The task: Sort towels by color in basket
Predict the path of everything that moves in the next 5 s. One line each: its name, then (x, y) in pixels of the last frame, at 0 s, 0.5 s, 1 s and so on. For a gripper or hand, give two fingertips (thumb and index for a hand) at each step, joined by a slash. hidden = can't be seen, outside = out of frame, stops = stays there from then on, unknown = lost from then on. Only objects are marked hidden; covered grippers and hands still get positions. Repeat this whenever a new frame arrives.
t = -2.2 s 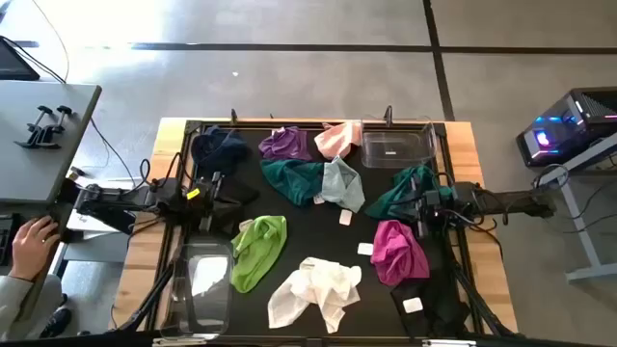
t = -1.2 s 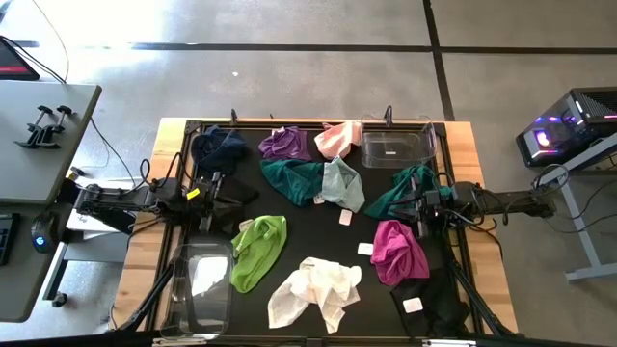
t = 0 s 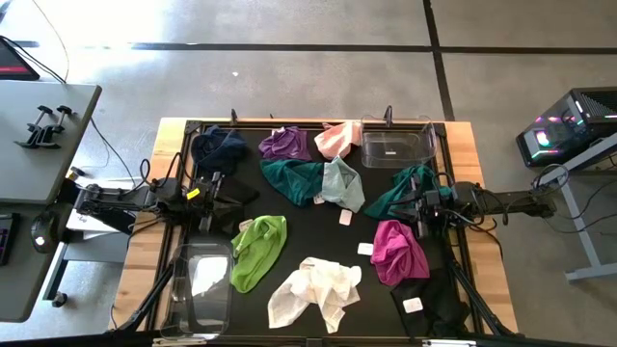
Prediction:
dark teal towel: (406, 197) (406, 197) (406, 197) (406, 197) (406, 197) (406, 197) (404, 200) (399, 189) (394, 146) (392, 121) (391, 122)
right gripper: (389, 203)/(390, 215) (390, 202)/(391, 211) (393, 201)/(393, 204) (409, 188)/(408, 192) (393, 195)/(393, 199) (393, 194)/(395, 204) (387, 198)/(391, 210) (380, 187)/(384, 190) (379, 140)/(383, 139) (382, 112)/(386, 109) (389, 111)/(393, 107)

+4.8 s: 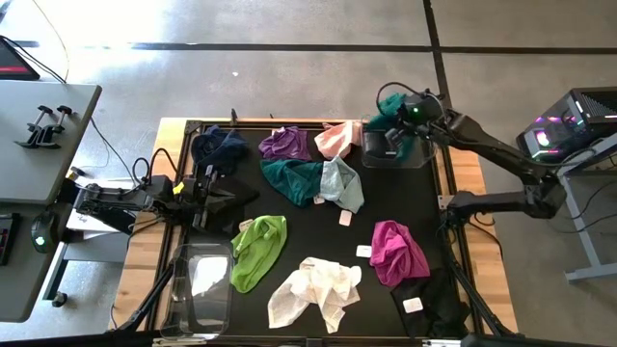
dark teal towel: (392, 123) (389, 120) (396, 128) (398, 139) (397, 141) stops
right gripper: (387, 113)/(390, 109) (393, 108)/(396, 104) (389, 119)/(393, 116) (384, 131)/(388, 133) (387, 136)/(392, 142) (378, 137)/(384, 144) (375, 138)/(382, 146) (374, 139)/(382, 147) (374, 141)/(383, 148) (381, 150)/(389, 157) (382, 159)/(388, 167)

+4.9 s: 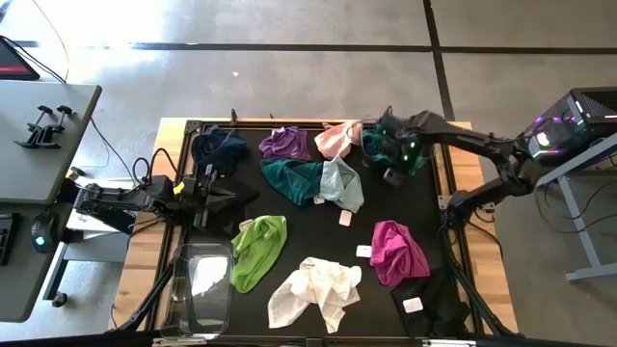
left gripper: (235, 195)/(235, 198) (235, 195)/(235, 198) (235, 195)/(235, 198) (235, 195)/(235, 198) (236, 195)/(236, 198) (236, 195)/(236, 198) (239, 190)/(239, 193) (250, 191)/(249, 202) (262, 207)/(259, 229) (266, 227)/(261, 254) (264, 234)/(261, 251)
right gripper: (382, 159)/(388, 168) (382, 159)/(390, 166) (380, 150)/(387, 155) (380, 139)/(386, 145) (376, 141)/(383, 146) (372, 144)/(378, 149) (355, 181)/(357, 186) (343, 211)/(343, 218) (337, 225)/(336, 235) stops

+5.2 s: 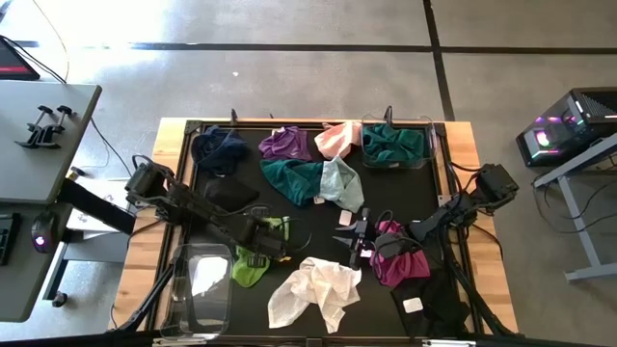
lime green towel: (258, 250) (283, 236) (240, 270) (227, 278) (214, 286) (203, 292) (200, 294) stops
left gripper: (264, 239)/(263, 246) (283, 230)/(282, 237) (234, 263)/(230, 269) (224, 274)/(219, 279) (213, 285)/(208, 289) (206, 295)/(199, 299) (216, 300)/(200, 307) (215, 301)/(198, 309) (217, 296)/(197, 307) (210, 297)/(196, 306) (204, 301)/(193, 306)

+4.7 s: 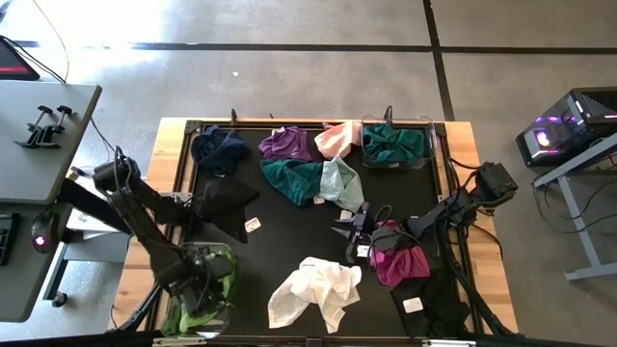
white towel: (314, 292) (314, 292) (314, 292) (314, 292) (312, 290) (311, 278) (309, 260) (308, 254) (312, 252) (315, 251) (311, 255)
left gripper: (208, 300)/(197, 306) (201, 302)/(191, 307) (230, 258)/(229, 270) (259, 235)/(266, 246) (273, 231)/(284, 239) (282, 241)/(289, 248) (297, 255)/(304, 260) (314, 245)/(319, 258) (317, 234)/(320, 254) (311, 237)/(320, 257) (316, 240)/(327, 260)
right gripper: (334, 220)/(331, 227) (334, 220)/(331, 227) (328, 233)/(327, 242) (319, 253)/(318, 262) (313, 266)/(312, 272) (315, 262)/(314, 267) (320, 249)/(318, 255) (325, 244)/(323, 250) (327, 244)/(325, 249) (327, 241)/(324, 247) (326, 245)/(322, 253)

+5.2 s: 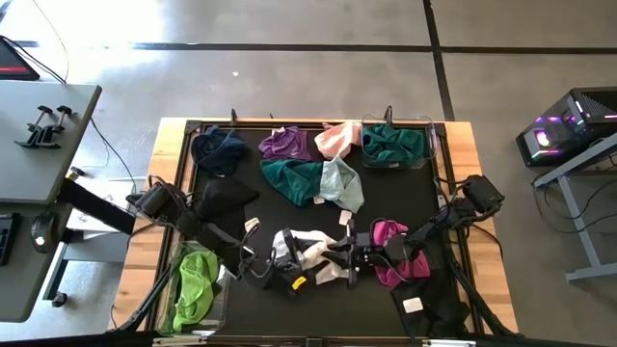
white towel: (311, 255) (304, 261) (259, 251) (235, 261) (215, 275) (199, 288) (199, 291) (200, 293) stops
left gripper: (316, 242)/(328, 261) (309, 254)/(311, 257) (244, 244)/(247, 249) (222, 257)/(222, 262) (210, 276)/(206, 280) (201, 290)/(193, 295) (205, 286)/(189, 294) (206, 283)/(186, 292) (206, 286)/(188, 294) (208, 293)/(192, 301) (204, 290)/(190, 300)
right gripper: (326, 246)/(322, 254) (330, 244)/(331, 260) (339, 241)/(338, 256) stops
passerby's left hand: outside outside outside outside outside outside outside (335, 39)/(328, 46) (409, 71)/(401, 80) (477, 113)/(469, 122) (528, 152)/(521, 161)
passerby's right hand: outside outside outside outside outside outside outside outside (468, 19)/(471, 23) (536, 65)/(537, 70) (575, 114)/(570, 120)

